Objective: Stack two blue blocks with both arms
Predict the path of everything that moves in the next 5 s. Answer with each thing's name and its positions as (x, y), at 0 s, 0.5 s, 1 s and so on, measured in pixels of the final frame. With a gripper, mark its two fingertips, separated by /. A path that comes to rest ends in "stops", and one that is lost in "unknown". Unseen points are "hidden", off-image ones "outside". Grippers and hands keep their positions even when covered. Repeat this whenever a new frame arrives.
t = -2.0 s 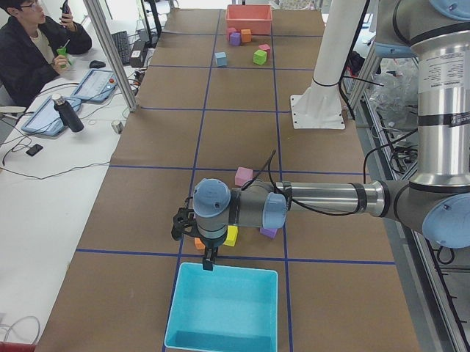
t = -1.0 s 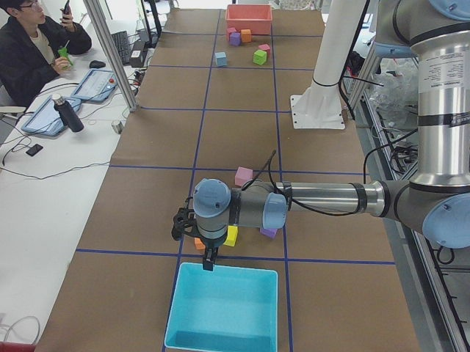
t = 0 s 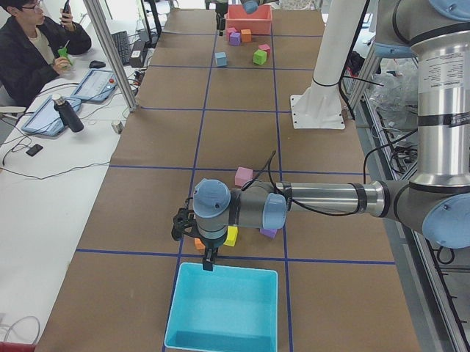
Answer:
light blue block: (220, 59) (220, 59) (220, 59) (220, 59) (220, 58) (222, 63) (227, 78) (232, 93) (234, 101) (234, 105) (234, 105)
robot's right gripper: (221, 37)/(218, 31) (221, 51)/(220, 44) (222, 58)/(220, 50) (222, 63)/(221, 55) (222, 65)/(220, 60) (220, 63)/(218, 59) (222, 81)/(223, 76) (231, 102)/(233, 95) (234, 108)/(236, 101) (233, 110)/(235, 101) (231, 111)/(234, 100)

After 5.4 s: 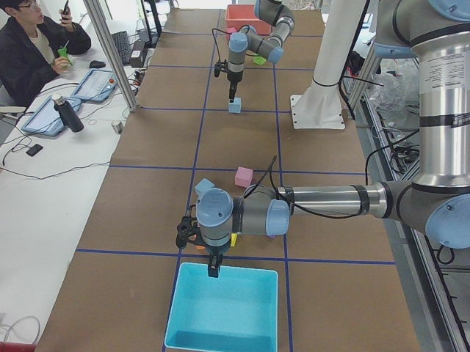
robot's left gripper: (216, 270)/(221, 243) (210, 265)/(216, 238) (176, 234)/(189, 210) (170, 207)/(186, 186) (184, 195)/(199, 176) (196, 194)/(207, 177) (192, 190)/(202, 174) (194, 191)/(204, 175) (197, 196)/(208, 180) (201, 196)/(211, 181) (204, 194)/(211, 184)
robot's right gripper: (230, 102)/(233, 92) (214, 73)/(217, 64) (198, 40)/(198, 31) (206, 15)/(203, 8) (227, 2)/outside outside stops

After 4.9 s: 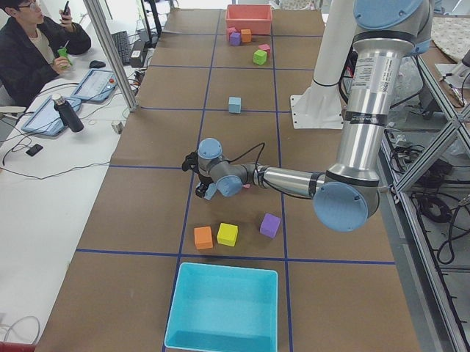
light blue block: (207, 190) (207, 167) (207, 144) (217, 113) (229, 91) (234, 92) stops
robot's left gripper: (203, 195)/(211, 183) (204, 178)/(211, 169) (203, 143)/(208, 134) (220, 110)/(222, 102) (229, 98)/(231, 91) (235, 99)/(237, 92) (235, 100)/(237, 93) (234, 101)/(236, 94) (234, 100)/(236, 93) stops

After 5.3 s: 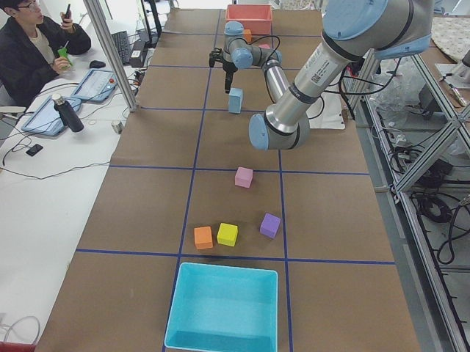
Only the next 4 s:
robot's left gripper: (228, 94)/(230, 82) (210, 100)/(215, 87) (185, 154)/(197, 140) (195, 221)/(204, 200) (204, 254)/(209, 229) (210, 266)/(215, 239) (217, 272)/(221, 245) stops

